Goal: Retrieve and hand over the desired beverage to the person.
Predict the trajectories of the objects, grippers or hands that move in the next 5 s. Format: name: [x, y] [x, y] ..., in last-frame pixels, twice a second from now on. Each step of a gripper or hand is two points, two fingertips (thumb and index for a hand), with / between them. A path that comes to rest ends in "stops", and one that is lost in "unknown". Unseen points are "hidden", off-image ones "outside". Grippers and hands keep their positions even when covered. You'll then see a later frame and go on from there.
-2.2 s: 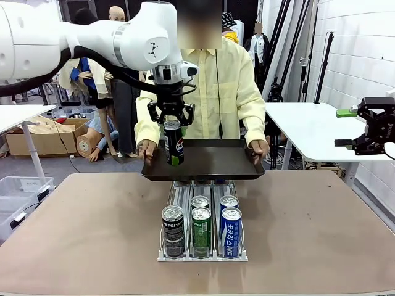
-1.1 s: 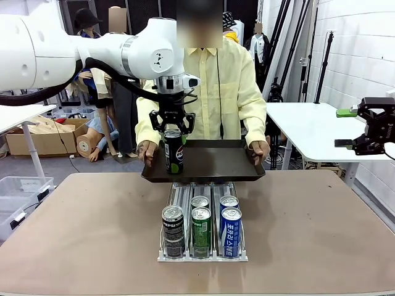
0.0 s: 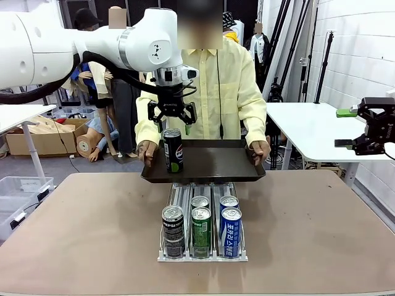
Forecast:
black Pepsi can: [174, 151] [174, 151] [175, 151] [175, 151] [175, 148] [175, 141] [175, 125] [177, 117] [179, 116] [180, 121] [181, 126]
dark serving tray: [204, 161] [204, 161] [204, 161] [205, 160] [204, 158] [203, 151] [203, 137] [202, 128] [202, 126] [201, 130] [201, 134]
hand on the left: [149, 157]/[148, 166] [149, 157]/[148, 166] [149, 157]/[149, 166] [150, 156]/[149, 165] [150, 154]/[149, 163] [150, 146]/[150, 155] [152, 131]/[152, 139] [155, 123]/[156, 131] [160, 122]/[160, 129] [164, 128]/[162, 134] [166, 133]/[163, 137]
hand on the right: [259, 154]/[257, 164] [259, 154]/[257, 165] [259, 154]/[258, 165] [260, 154]/[258, 165] [259, 152]/[257, 163] [256, 145]/[254, 155] [252, 130]/[251, 140] [247, 122]/[247, 131] [242, 120]/[242, 128] [239, 125]/[239, 133] [237, 129]/[238, 137]
robot's left gripper: [186, 134]/[161, 132] [187, 126]/[161, 125] [187, 127]/[161, 125] [187, 127]/[161, 125] [187, 127]/[161, 125] [188, 119]/[162, 120] [172, 82]/[149, 96] [120, 90]/[107, 115] [75, 116]/[72, 145] [62, 126]/[66, 155] [62, 126]/[66, 156]

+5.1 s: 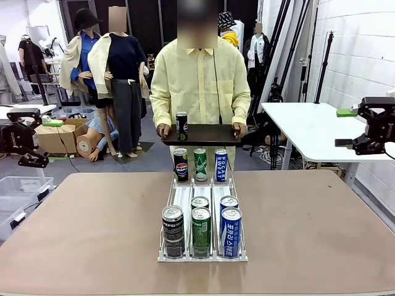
blue Pocari Sweat can: [221, 166] [221, 166] [221, 166] [221, 166] [223, 152] [226, 133] [227, 113] [227, 113] [226, 115] [226, 120] [226, 136]
hand on the right: [237, 129]/[238, 138] [232, 139]/[238, 147] [224, 150]/[232, 162] [218, 154]/[229, 163] [218, 143]/[231, 149] [219, 127]/[234, 130] [220, 107]/[236, 106] [220, 107]/[236, 106] [220, 110]/[235, 109] [220, 115]/[235, 114] [219, 129]/[234, 130]

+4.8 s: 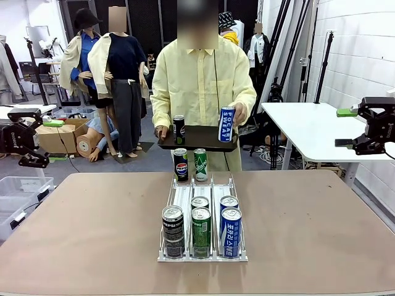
blue Pocari Sweat can: [226, 125] [224, 151] [223, 166] stops
hand on the right: [220, 119]/[235, 118] [218, 143]/[233, 146] [217, 156]/[231, 161] [221, 153]/[232, 160] [240, 138]/[243, 150] [237, 134]/[238, 143] [239, 134]/[239, 142] [240, 134]/[239, 142] [239, 134]/[239, 142] [235, 134]/[234, 141] [235, 133]/[234, 141]

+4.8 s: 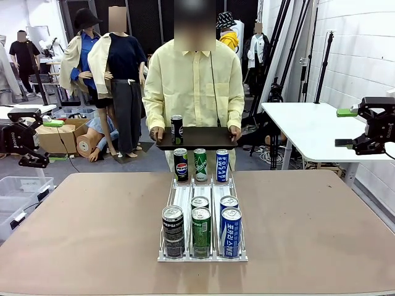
robot's right gripper: [335, 143]/[337, 114] [335, 143]/[337, 114] [313, 152]/[310, 127] [289, 180]/[276, 164] [278, 195]/[260, 185] [263, 201]/[243, 201] [254, 205]/[232, 212] [249, 210]/[225, 217] [245, 210]/[219, 219] stops

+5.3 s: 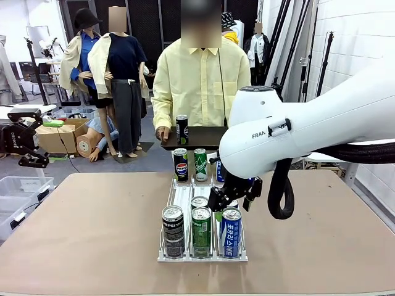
blue can with Korean lettering: [231, 233] [231, 233] [231, 233] [233, 232] [233, 232] [233, 232] [233, 232] [233, 231] [230, 225] [227, 214] [225, 198]
blue Pocari Sweat can: [229, 219] [229, 219] [229, 219] [229, 219] [229, 219] [229, 219] [229, 219] [229, 219] [229, 221] [231, 229] [231, 231]
robot's right gripper: [245, 211]/[218, 220] [245, 214]/[218, 222] [244, 214]/[217, 222] [240, 219]/[223, 224] [240, 219]/[223, 224] [240, 219]/[223, 224] [240, 219]/[223, 224] [239, 219]/[223, 223] [237, 212]/[220, 216] [232, 202]/[214, 207] [229, 189]/[210, 195]

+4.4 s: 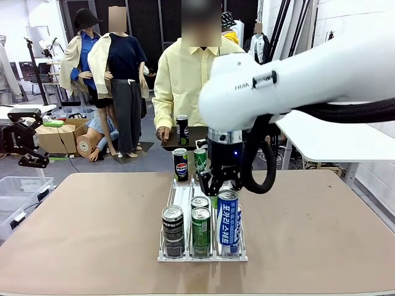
black Pepsi can: [182, 130] [182, 130] [181, 130] [181, 130] [183, 131] [183, 131] [183, 130] [179, 119] [177, 118] [176, 124] [174, 134]
dark serving tray: [202, 138] [201, 138] [201, 139] [201, 139] [202, 139] [203, 139] [204, 139] [200, 128] [201, 128] [202, 136] [202, 146]
blue can with Korean lettering: [227, 218] [225, 201] [228, 181] [272, 154] [322, 157] [328, 158] stops
hand on the left: [166, 139]/[164, 142] [165, 139]/[163, 142] [165, 139]/[163, 142] [165, 139]/[163, 142] [166, 139]/[164, 143] [167, 139]/[165, 143] [167, 138]/[165, 143] [162, 128]/[159, 133] [158, 128]/[156, 133] [155, 135]/[153, 141] [153, 145]/[150, 151]
hand on the right: outside outside [240, 134]/[239, 142] [241, 134]/[239, 142] [242, 134]/[241, 142] [243, 134]/[241, 142] [243, 134]/[241, 142] [241, 124]/[240, 132] [245, 123]/[244, 132] [250, 129]/[249, 139] [254, 139]/[252, 149]
robot's right gripper: [233, 204]/[215, 209] [230, 192]/[211, 198] [231, 169]/[212, 174] [278, 141]/[259, 144] [329, 144]/[311, 144] [337, 145]/[318, 145] stops

